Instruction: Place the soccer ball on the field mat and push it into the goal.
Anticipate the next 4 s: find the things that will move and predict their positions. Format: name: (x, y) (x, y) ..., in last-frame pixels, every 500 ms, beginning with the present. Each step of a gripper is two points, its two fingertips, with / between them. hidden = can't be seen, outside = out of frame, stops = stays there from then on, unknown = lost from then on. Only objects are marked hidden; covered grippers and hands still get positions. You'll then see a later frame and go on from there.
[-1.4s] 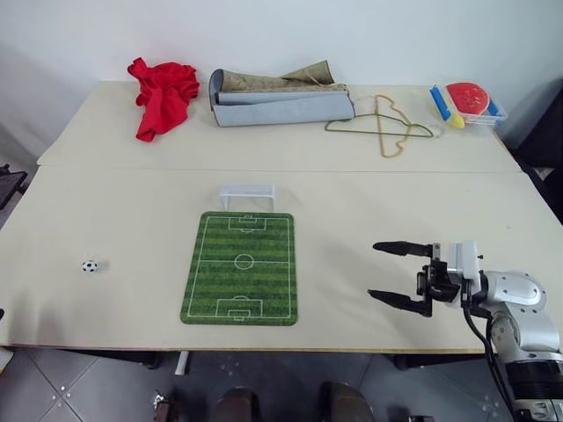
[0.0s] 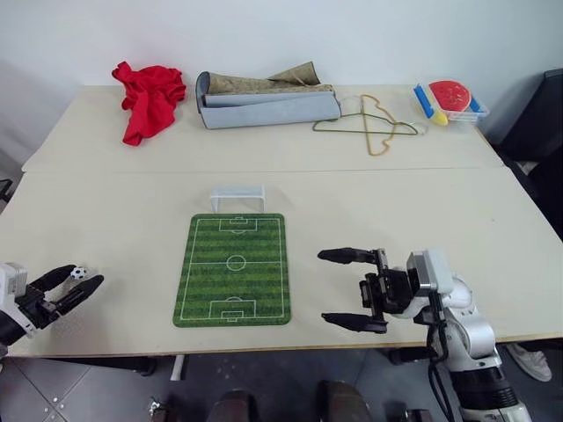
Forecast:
small soccer ball: (78, 273) (98, 259) (199, 275) (238, 299) (242, 300) (243, 300) (243, 300) (243, 300) (246, 267)
left gripper: (76, 266)/(103, 277) (100, 253)/(115, 259) (207, 269)/(210, 282) (246, 292)/(247, 307) (252, 291)/(253, 314) (250, 277)/(252, 308) (221, 317)/(224, 340) (240, 327)/(241, 335) (262, 273)/(263, 278)
right gripper: (318, 255)/(321, 316) (334, 245)/(331, 303) (352, 272)/(355, 335) (357, 282)/(359, 345) (356, 286)/(355, 348) (353, 289)/(352, 350) (362, 285)/(362, 342) (365, 283)/(363, 338) (369, 280)/(361, 336)

